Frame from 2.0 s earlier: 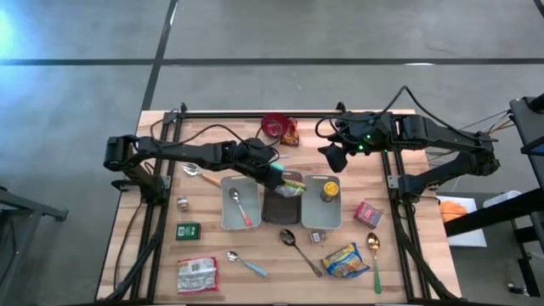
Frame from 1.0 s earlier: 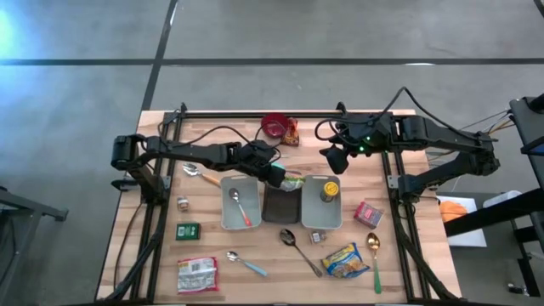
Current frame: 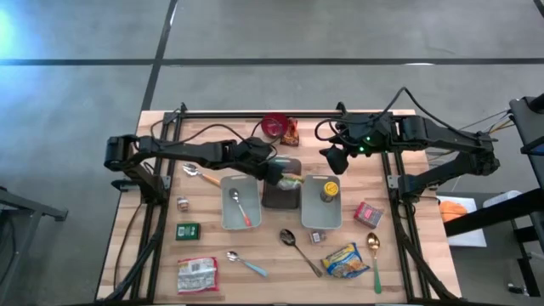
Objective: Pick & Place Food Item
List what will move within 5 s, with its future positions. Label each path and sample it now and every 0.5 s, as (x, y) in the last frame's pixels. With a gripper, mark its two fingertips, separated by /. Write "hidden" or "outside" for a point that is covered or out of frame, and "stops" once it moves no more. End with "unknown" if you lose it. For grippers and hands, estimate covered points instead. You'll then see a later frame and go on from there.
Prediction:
colorful candy packet: (289, 181) (288, 190) (289, 197) (288, 199) (287, 200) stops
robot's left gripper: (282, 178)/(282, 178) (281, 188)/(281, 188) (282, 194)/(282, 194) (280, 196)/(280, 196) (280, 200)/(280, 200) (279, 201)/(279, 201) (278, 203)/(278, 203) (277, 204)/(277, 204) stops
robot's right gripper: (320, 153)/(328, 142) (320, 153)/(328, 142) (319, 153)/(328, 143) (316, 157)/(325, 148) (311, 146)/(311, 146) (299, 159)/(300, 159) (295, 161)/(295, 161) (294, 162)/(294, 162) (294, 155)/(294, 155) (294, 156)/(294, 156) (296, 162)/(296, 162)

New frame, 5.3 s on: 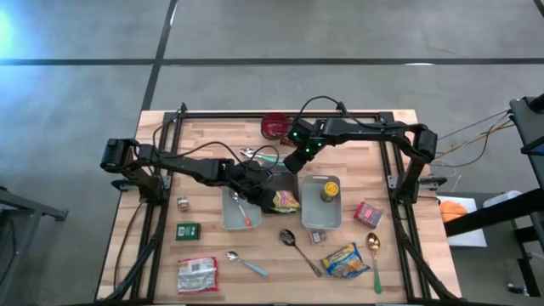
robot's left gripper: (273, 207)/(274, 207) (273, 210)/(273, 210) (269, 211)/(270, 211) (266, 208)/(272, 210) (250, 206)/(254, 211) (211, 215)/(212, 225) (198, 219)/(197, 230) (188, 226)/(190, 237) (192, 224)/(194, 245) (196, 226)/(194, 244) (199, 224)/(194, 243)
robot's right gripper: (294, 164)/(294, 164) (294, 165)/(294, 165) (294, 166)/(294, 166) (293, 166)/(293, 166) (297, 158)/(297, 158) (305, 154)/(306, 152) (296, 166)/(302, 154) (298, 166)/(306, 151) (304, 162)/(313, 148) (314, 153)/(323, 139) (316, 155)/(325, 141)

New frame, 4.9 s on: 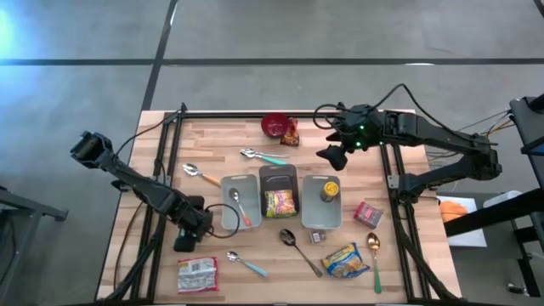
small green box: (188, 231) hidden hidden hidden hidden (184, 241) (200, 237) (235, 205) (245, 209) (250, 199) (250, 198)
robot's left gripper: (200, 223)/(195, 241) (199, 224)/(193, 243) (197, 224)/(193, 243) (200, 220)/(197, 239) (198, 225)/(196, 240) (195, 234)/(193, 248) (213, 227)/(214, 237) (250, 201)/(246, 202) (265, 204)/(257, 207) (269, 194)/(259, 196) (270, 188)/(259, 191)
robot's right gripper: (316, 155)/(325, 141) (316, 155)/(325, 141) (316, 157)/(325, 143) (316, 159)/(325, 145) (316, 159)/(324, 146) (316, 163)/(323, 148) (312, 173)/(308, 151) (305, 182)/(295, 154) (291, 195)/(278, 169) (282, 203)/(267, 178) (272, 203)/(257, 179)

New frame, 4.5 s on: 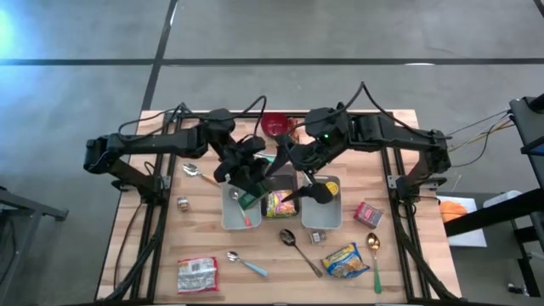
small green box: (250, 199) (250, 198) (249, 197) (249, 196) (264, 193) (285, 192) (316, 193) hidden hidden hidden hidden
robot's left gripper: (269, 194)/(259, 196) (270, 188)/(259, 191) (271, 186)/(259, 190) (270, 186)/(257, 190) (272, 185)/(254, 190) (251, 184)/(241, 187) (237, 167)/(228, 175) (227, 152)/(224, 161) (227, 150)/(225, 160) (225, 154)/(224, 163) (225, 153)/(224, 164)
robot's right gripper: (282, 203)/(267, 178) (272, 203)/(257, 179) (266, 197)/(256, 180) (263, 192)/(258, 184) (269, 193)/(264, 185) (298, 184)/(296, 176) (321, 182)/(321, 174) (329, 198)/(330, 191) (324, 210)/(325, 204) (320, 211)/(322, 204) (320, 213)/(321, 206)

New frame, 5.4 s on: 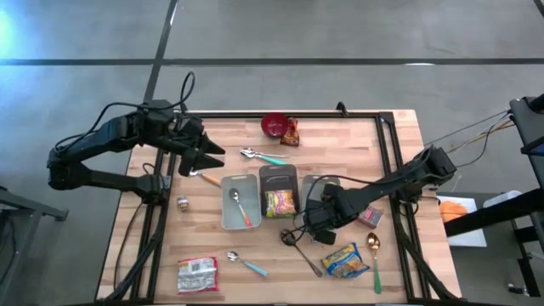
gold spoon with green handle: (375, 263) (375, 263) (375, 263) (375, 263) (375, 263) (375, 263) (375, 263) (375, 263) (375, 263) (375, 261) (365, 243)
robot's right gripper: (321, 217)/(322, 211) (324, 221)/(326, 213) (326, 227)/(329, 218) (323, 231)/(329, 216) (326, 220)/(336, 203) (357, 230)/(376, 224) (362, 249)/(380, 245) (366, 256)/(383, 252) (367, 262)/(383, 258) (371, 260)/(373, 260) (372, 250)/(373, 250)

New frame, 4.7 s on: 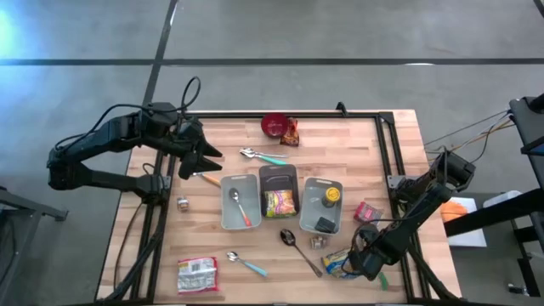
gold spoon with green handle: (375, 261) (358, 231) (330, 196) (294, 157) (267, 155) (248, 156) (241, 153) (241, 154) (240, 155) (234, 145) (230, 135)
robot's left gripper: (222, 156)/(221, 168) (225, 155)/(227, 165) (243, 162)/(244, 174) (250, 162)/(250, 176) (240, 163)/(240, 177) (228, 161)/(230, 171) (247, 163)/(247, 174) (250, 172)/(250, 173) (249, 173)/(249, 173) (244, 158)/(244, 158) (242, 152)/(242, 152)
robot's right gripper: (374, 258)/(375, 258) (361, 234)/(362, 234) (318, 184)/(318, 184) (277, 151)/(277, 151) (261, 163)/(261, 163) (243, 159)/(243, 158) (239, 156)/(239, 156) (238, 158)/(238, 158) (238, 163)/(240, 158) (241, 169)/(245, 160) (239, 176)/(243, 167)

